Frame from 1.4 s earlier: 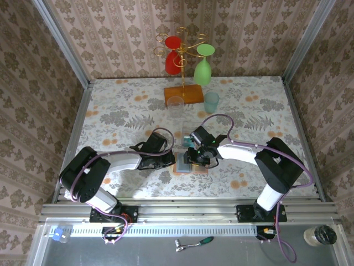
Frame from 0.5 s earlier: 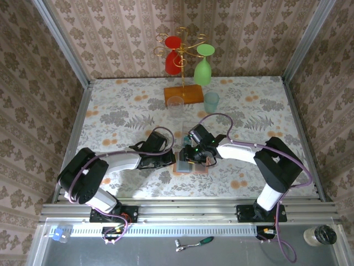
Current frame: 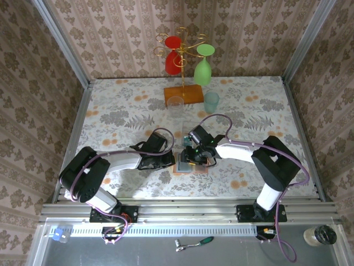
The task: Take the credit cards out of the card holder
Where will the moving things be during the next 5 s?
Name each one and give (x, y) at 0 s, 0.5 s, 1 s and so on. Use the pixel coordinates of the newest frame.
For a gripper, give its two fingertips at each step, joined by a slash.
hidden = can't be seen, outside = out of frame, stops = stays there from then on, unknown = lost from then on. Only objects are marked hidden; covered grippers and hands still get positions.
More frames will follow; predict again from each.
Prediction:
robot's left gripper: (174, 162)/(174, 162) (173, 162)/(173, 162) (173, 162)/(173, 162) (173, 162)/(173, 162) (173, 162)/(173, 162) (173, 160)/(173, 160) (176, 158)/(177, 157) (178, 158)/(179, 157) (179, 159)/(181, 158) stops

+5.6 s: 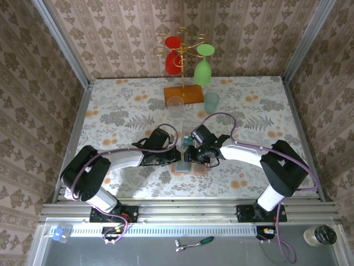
robot's left gripper: (180, 159)/(181, 158) (176, 158)/(177, 157) (176, 158)/(178, 157) (178, 158)/(180, 158) (180, 159)/(184, 158) (181, 160)/(185, 159) (184, 160)/(187, 159) (187, 158)/(190, 156) (195, 156)/(199, 154) (196, 156)/(204, 152) (187, 150)/(194, 146)
robot's right gripper: (186, 160)/(190, 160) (183, 162)/(187, 163) (185, 162)/(189, 163) (188, 163)/(192, 164) (188, 162)/(193, 163) (189, 162)/(193, 163) (189, 161)/(193, 163) (192, 155)/(197, 157) (205, 150)/(210, 152) (207, 153)/(214, 156) (207, 159)/(214, 161)

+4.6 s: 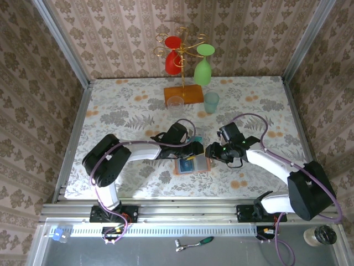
robot's left gripper: (195, 155)/(203, 152) (183, 151)/(191, 147) (170, 153)/(178, 149) (169, 154)/(177, 150) (170, 157)/(177, 153) (171, 157)/(178, 154) (174, 160)/(178, 158) (175, 161)/(177, 160) stops
robot's right gripper: (207, 155)/(214, 157) (206, 158)/(213, 160) (206, 157)/(210, 158) (207, 158)/(210, 159) (210, 161)/(211, 162) (210, 164)/(212, 165) (207, 155)/(212, 156) (191, 158)/(197, 159) (185, 161)/(190, 162) stops

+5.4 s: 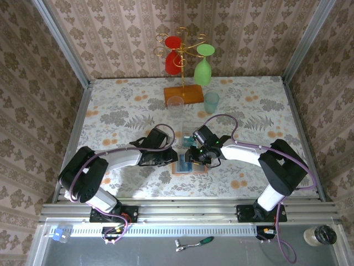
blue credit card: (185, 163) (186, 163) (186, 163) (185, 163) (186, 163) (188, 162) (190, 161) (193, 161) stops
robot's right gripper: (186, 160)/(192, 161) (188, 160)/(193, 161) (188, 160)/(193, 161) (187, 161)/(192, 162) (187, 161)/(191, 161) (189, 160)/(190, 160) (192, 159)/(193, 159) stops

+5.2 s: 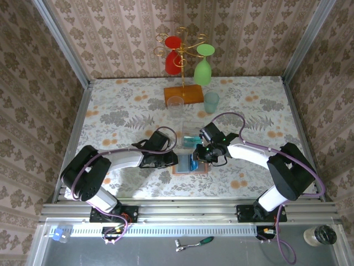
blue credit card: (194, 162) (195, 157) (197, 151) (198, 140) (196, 126) (193, 128) (194, 132) stops
robot's left gripper: (175, 163)/(177, 162) (174, 163)/(177, 162) (171, 162)/(174, 161) (170, 160)/(173, 159) (167, 158)/(171, 157) stops
robot's right gripper: (194, 159)/(196, 160) (197, 158)/(197, 158) (198, 148)/(198, 148) (199, 139)/(199, 139) (196, 124)/(196, 124) (193, 126)/(193, 126) (194, 131)/(194, 131) (194, 133)/(195, 130) (196, 124)/(196, 122) (192, 132)/(192, 132) (192, 137)/(192, 137)

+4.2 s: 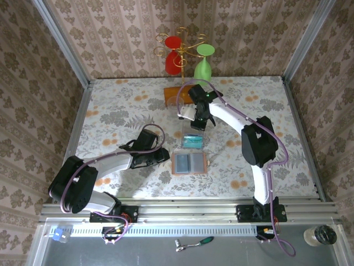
robot's left gripper: (165, 158)/(168, 157) (166, 158)/(169, 156) (166, 158)/(169, 156) (166, 158)/(169, 157) (166, 158)/(169, 157) (166, 158)/(169, 157) (167, 158)/(170, 157) (170, 161)/(172, 160) (173, 164)/(175, 163) (175, 165)/(175, 165) (175, 166)/(175, 166)
robot's right gripper: (195, 127)/(195, 126) (191, 136)/(191, 136) (193, 135)/(193, 135) (194, 126)/(194, 126) (194, 122)/(194, 122) (194, 125)/(195, 123) (195, 126)/(195, 124) (192, 130)/(194, 127) (191, 147)/(194, 145) (191, 153)/(195, 152) (189, 154)/(193, 153)

